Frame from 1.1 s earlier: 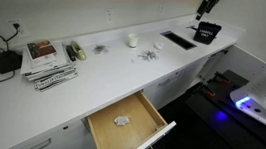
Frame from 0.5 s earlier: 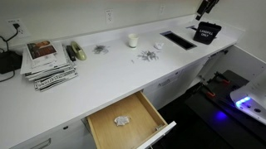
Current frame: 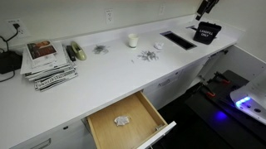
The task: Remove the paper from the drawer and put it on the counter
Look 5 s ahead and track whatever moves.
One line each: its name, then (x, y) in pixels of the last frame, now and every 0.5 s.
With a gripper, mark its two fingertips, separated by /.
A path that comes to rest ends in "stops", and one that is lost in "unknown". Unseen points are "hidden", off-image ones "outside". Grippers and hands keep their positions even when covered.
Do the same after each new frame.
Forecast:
gripper: (206, 12)/(198, 19) (206, 13)/(197, 20) (191, 28)/(188, 37) (170, 47)/(173, 58) (170, 47)/(172, 58) (160, 68)/(166, 79) (150, 96)/(158, 109) (138, 107)/(144, 119) (130, 115)/(137, 128) (123, 115)/(131, 127) (121, 116)/(126, 124)

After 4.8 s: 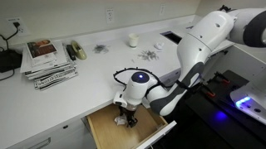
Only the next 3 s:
crumpled white paper: (122, 120) (120, 122) (119, 118) (121, 101) (123, 71) (124, 62) (131, 73)
gripper: (121, 115)/(128, 126) (121, 118)/(124, 122) (120, 118)/(120, 118) (125, 102)/(125, 103) (125, 68)/(125, 69) (128, 62)/(128, 63) (128, 62)/(128, 69)

